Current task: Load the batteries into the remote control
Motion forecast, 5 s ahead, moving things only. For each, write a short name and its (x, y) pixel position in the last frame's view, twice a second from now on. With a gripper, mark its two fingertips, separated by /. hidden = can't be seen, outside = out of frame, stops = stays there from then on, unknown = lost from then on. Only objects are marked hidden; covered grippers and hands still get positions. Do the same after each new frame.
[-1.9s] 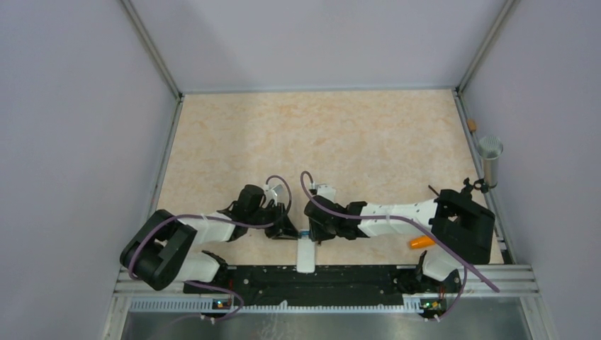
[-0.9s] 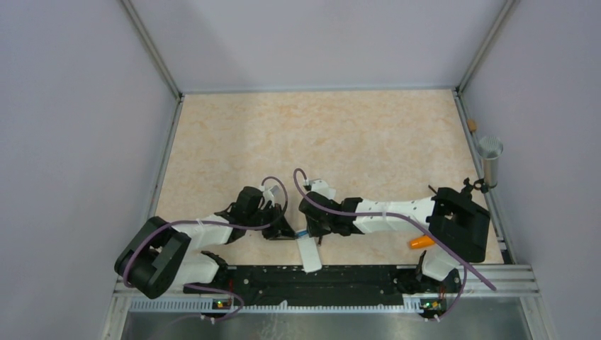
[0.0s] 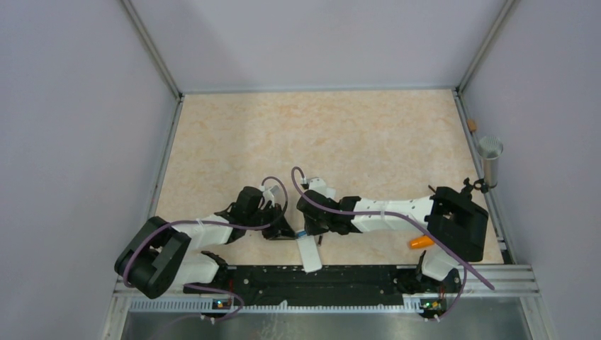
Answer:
robot's left gripper: (296, 236)/(297, 236) (296, 236)/(297, 236) (296, 236)/(297, 236) (296, 237)/(297, 237) (296, 237)/(297, 237) (296, 237)/(297, 237) (296, 236)/(297, 236) (291, 230)/(296, 229) (285, 228)/(295, 226) stops
robot's right gripper: (306, 228)/(310, 227) (306, 229)/(310, 228) (307, 229)/(308, 229) (307, 229)/(308, 229) (306, 230)/(307, 230) (299, 236)/(300, 236) (303, 232)/(308, 230) (324, 236)/(332, 233) (320, 235)/(328, 233) stops

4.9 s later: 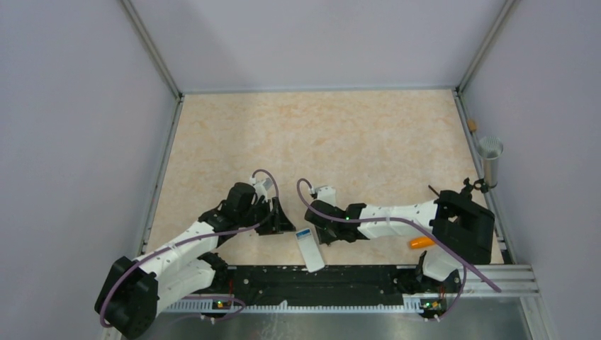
robot's left gripper: (284, 230)/(295, 228) (286, 230)/(296, 227) (294, 227)/(302, 225) (304, 222)/(307, 222) (305, 221)/(307, 221) (306, 220)/(307, 220) (307, 219)/(306, 219) (307, 219)/(307, 219) (307, 218)/(307, 218) (307, 220)/(307, 220) (304, 233)/(304, 233)
robot's right gripper: (320, 236)/(326, 233) (324, 237)/(325, 237) (319, 226)/(319, 226) (305, 210)/(306, 210) (305, 208)/(305, 208) (301, 202)/(302, 202) (300, 202)/(301, 202) (300, 205)/(301, 205) (300, 205)/(301, 205) (303, 206)/(305, 206) (309, 208)/(316, 199)

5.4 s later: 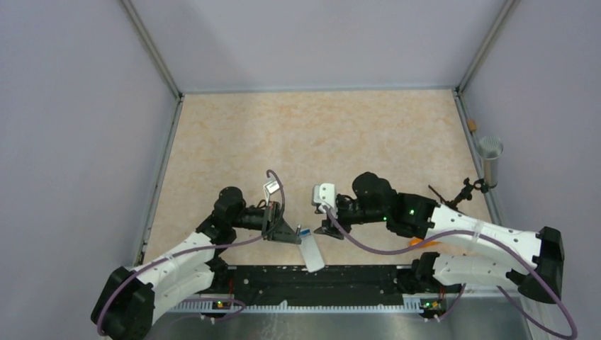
blue battery: (303, 233) hidden hidden hidden (303, 233) (303, 233) (303, 233) (303, 233) (300, 239) (295, 252) (293, 263)
robot's left gripper: (301, 240)/(301, 240) (298, 248)/(298, 248) (297, 253)/(297, 253) (297, 255)/(297, 255) (297, 255)/(297, 254) (299, 241)/(303, 241) (304, 219)/(312, 220) (319, 224)/(324, 225) (317, 230)/(319, 230) (305, 242)/(307, 242) (296, 249)/(299, 249)
robot's right gripper: (314, 230)/(315, 213) (309, 238)/(301, 221) (300, 244)/(293, 235) (299, 243)/(296, 239) (299, 242)/(299, 241) (318, 245)/(317, 244) (320, 254)/(320, 253) (323, 260)/(323, 259) stops

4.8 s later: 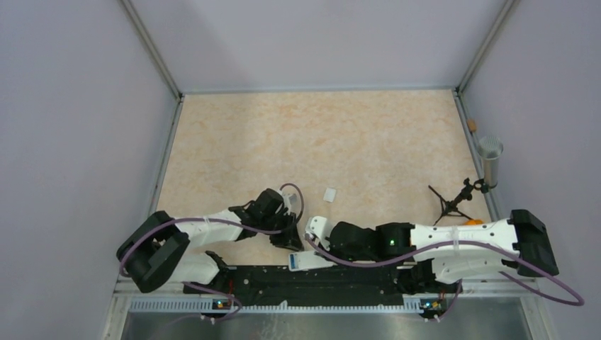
black battery: hidden hidden hidden hidden hidden hidden hidden hidden (310, 275) (316, 275) (323, 273)
blue battery: (293, 262) (294, 264) (296, 270) (301, 276) (308, 279) (308, 279) (308, 279) (308, 279) (310, 279) (316, 278) (324, 277)
robot's left gripper: (299, 249)/(302, 248) (292, 252)/(294, 251) (291, 258)/(291, 258) (296, 264)/(296, 264) (298, 264)/(299, 264) (290, 264)/(292, 264) (290, 264)/(292, 264) (292, 264)/(294, 264) (298, 264)/(300, 264) (305, 264)/(306, 264) (309, 263)/(310, 263)
robot's right gripper: (326, 256)/(327, 255) (326, 261)/(327, 260) (328, 270)/(328, 270) (325, 271)/(326, 270) (324, 275)/(324, 274) (318, 275)/(318, 275) (315, 277)/(316, 273) (314, 274)/(316, 268) (325, 265)/(327, 262) (328, 260)/(329, 259) (330, 248)/(330, 247)

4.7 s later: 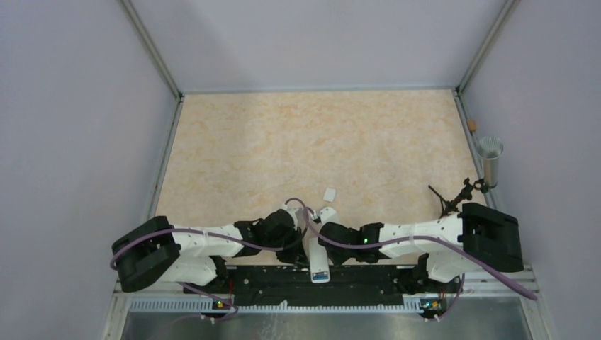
black battery: (320, 274) (326, 272) (328, 266) stops
blue battery: (320, 278) (327, 276) (329, 270) stops
robot's left gripper: (307, 264)/(308, 263) (310, 257)/(311, 257) (308, 241)/(308, 241) (305, 223)/(306, 222) (293, 245)/(298, 244) (304, 263)/(310, 263) (314, 263)/(320, 263) (319, 263)/(321, 263) stops
robot's right gripper: (329, 254)/(329, 254) (328, 241)/(329, 241) (323, 226)/(324, 226) (324, 216)/(324, 216) (329, 219)/(332, 218) (336, 243)/(338, 241) (339, 257)/(342, 256) (335, 261)/(338, 260) (332, 262)/(334, 261) stops

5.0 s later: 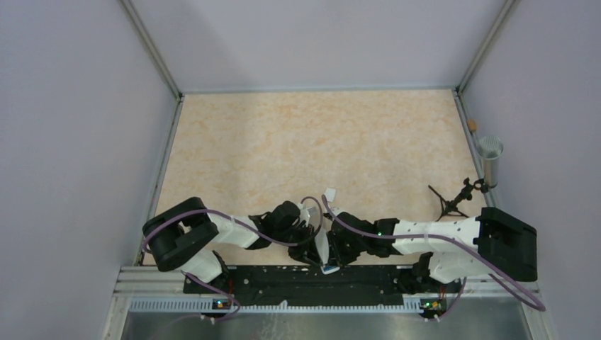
white remote control: (325, 252) (325, 251) (326, 244) stops
black battery: (330, 266) (329, 265) (323, 258) (318, 252) stops
blue battery: (331, 269) (330, 268) (322, 260) (317, 255) stops
robot's left gripper: (321, 264)/(322, 263) (320, 263)/(322, 263) (315, 258)/(318, 258) (311, 241)/(315, 241) (305, 241)/(312, 241) (298, 238)/(309, 239) (292, 233)/(304, 234) (290, 235)/(303, 236) stops
robot's right gripper: (329, 263)/(330, 263) (331, 261)/(333, 260) (336, 223)/(345, 219) (332, 201)/(346, 193) (327, 194)/(341, 181) (323, 198)/(335, 186) (323, 203)/(334, 190) (325, 206)/(335, 194) stops

